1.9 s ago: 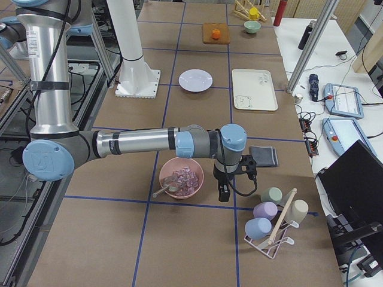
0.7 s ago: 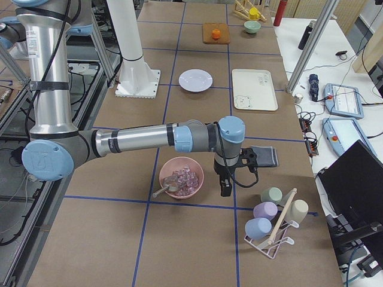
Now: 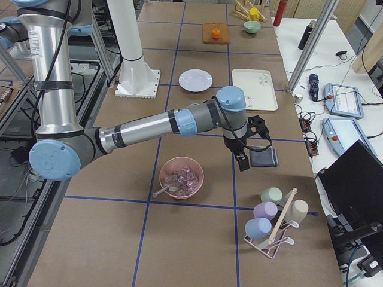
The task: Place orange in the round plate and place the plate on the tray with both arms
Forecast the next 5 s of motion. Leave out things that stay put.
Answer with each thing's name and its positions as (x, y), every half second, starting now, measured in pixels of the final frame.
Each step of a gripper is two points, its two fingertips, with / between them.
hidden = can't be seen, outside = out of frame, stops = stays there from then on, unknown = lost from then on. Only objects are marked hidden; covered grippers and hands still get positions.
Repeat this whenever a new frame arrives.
right gripper: (245, 171)/(243, 167) (239, 155)/(238, 152) (233, 146)/(232, 143) (227, 142)/(226, 140) (221, 139)/(220, 137) (219, 137)/(218, 135) (219, 136)/(218, 134) (219, 135)/(218, 133) (216, 127)/(213, 125) (212, 118)/(208, 116) (203, 109)/(199, 107)
left gripper: outside outside outside outside (216, 36)/(216, 32) (217, 38)/(217, 34) (219, 40)/(219, 36) (221, 43)/(220, 39) (208, 56)/(208, 52) (196, 69)/(196, 66) (202, 67)/(201, 64)

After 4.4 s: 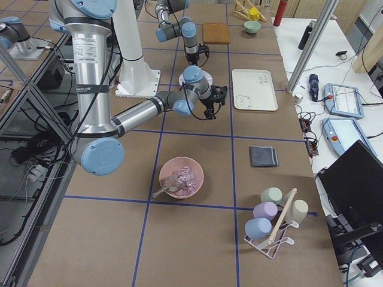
orange: hidden hidden hidden hidden hidden (191, 81) (191, 81) (191, 81) (194, 81) (200, 80) (206, 79)
right gripper: (214, 119)/(209, 117) (204, 110)/(200, 108) (195, 102)/(192, 99) (187, 94)/(185, 91) (185, 91)/(185, 87) (183, 87)/(184, 82) (183, 88)/(185, 82) (185, 90)/(186, 85) (188, 90)/(189, 85) (193, 88)/(194, 83) (198, 85)/(199, 80)
left gripper: (196, 69)/(195, 66) (201, 67)/(200, 64) (206, 65)/(206, 62) (211, 63)/(210, 60) outside outside outside outside outside outside outside

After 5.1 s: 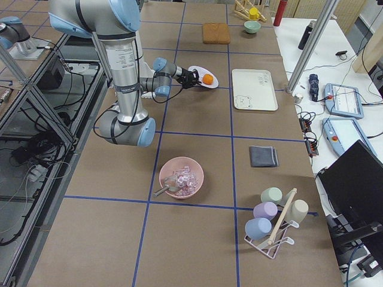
orange: (208, 79) (224, 76) (241, 73) (254, 75) (260, 81) (261, 84) stops
white round plate: (203, 77) (221, 75) (238, 72) (251, 74) (257, 81) (257, 84) stops
right gripper: (200, 84)/(200, 80) (216, 82)/(216, 77) (232, 79)/(232, 75) (244, 80)/(243, 76) (250, 85)/(249, 82) (245, 89)/(249, 81) (247, 105)/(252, 95) (258, 130)/(260, 123) (269, 156)/(268, 151) (261, 186)/(259, 183) (248, 200)/(248, 197)

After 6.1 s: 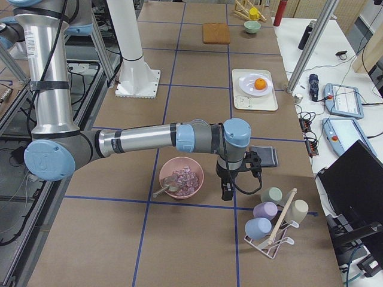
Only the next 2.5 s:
right gripper: (227, 200)/(227, 197) (224, 204)/(224, 201) (223, 205)/(222, 202) stops

